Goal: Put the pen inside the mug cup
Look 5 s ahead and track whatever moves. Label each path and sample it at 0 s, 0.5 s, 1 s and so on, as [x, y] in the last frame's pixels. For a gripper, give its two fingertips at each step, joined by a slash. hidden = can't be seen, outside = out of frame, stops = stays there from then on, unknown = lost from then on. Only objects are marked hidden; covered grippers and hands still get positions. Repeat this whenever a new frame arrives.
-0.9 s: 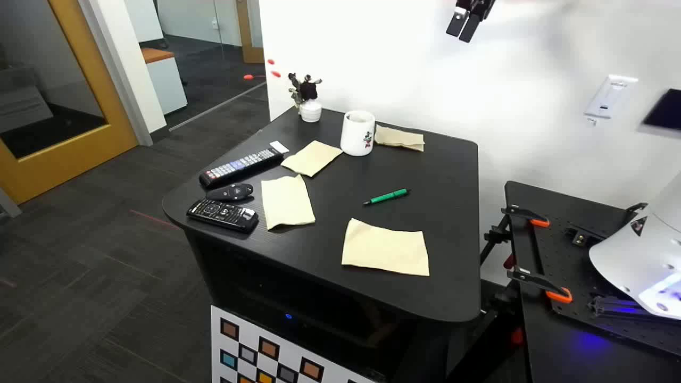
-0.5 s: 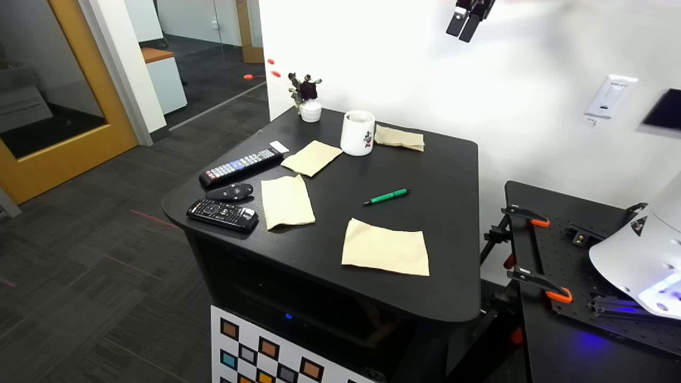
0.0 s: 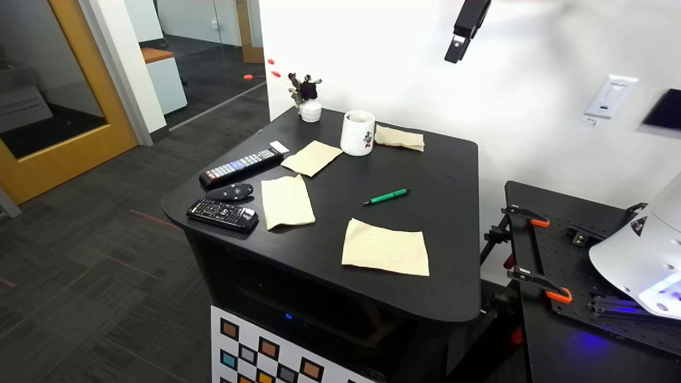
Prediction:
green pen: [387, 197] [387, 197] [387, 197] [387, 197] [387, 197] [387, 197] [387, 197] [387, 196] [383, 191] [374, 177] [362, 142]
gripper: [454, 60]/[450, 62] [423, 100]/[430, 118] [405, 122]/[413, 143] [402, 127]/[412, 149] [378, 150]/[392, 171] [364, 167]/[381, 186] [363, 176]/[382, 195] [366, 185]/[383, 201] [370, 190]/[375, 195] [365, 185]/[368, 187] [348, 137]/[349, 139]

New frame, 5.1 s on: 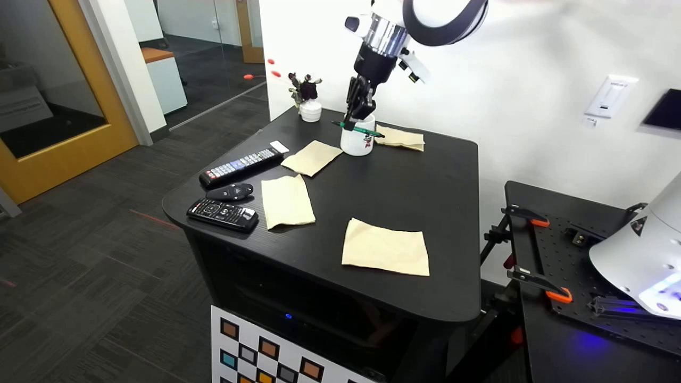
green pen: [359, 130] [357, 118] [356, 117] [350, 102] [346, 83] [345, 81] [344, 81] [343, 81] [346, 88] [349, 96] [352, 108]
gripper: [347, 127]/[348, 129] [346, 112]/[347, 114] [346, 112]/[347, 114] [340, 97]/[341, 100] [337, 74]/[336, 77] [343, 63]/[341, 65] [335, 68]/[333, 70] [337, 70]/[335, 72] [344, 79]/[342, 81] [346, 86]/[343, 87] [349, 86]/[345, 88]

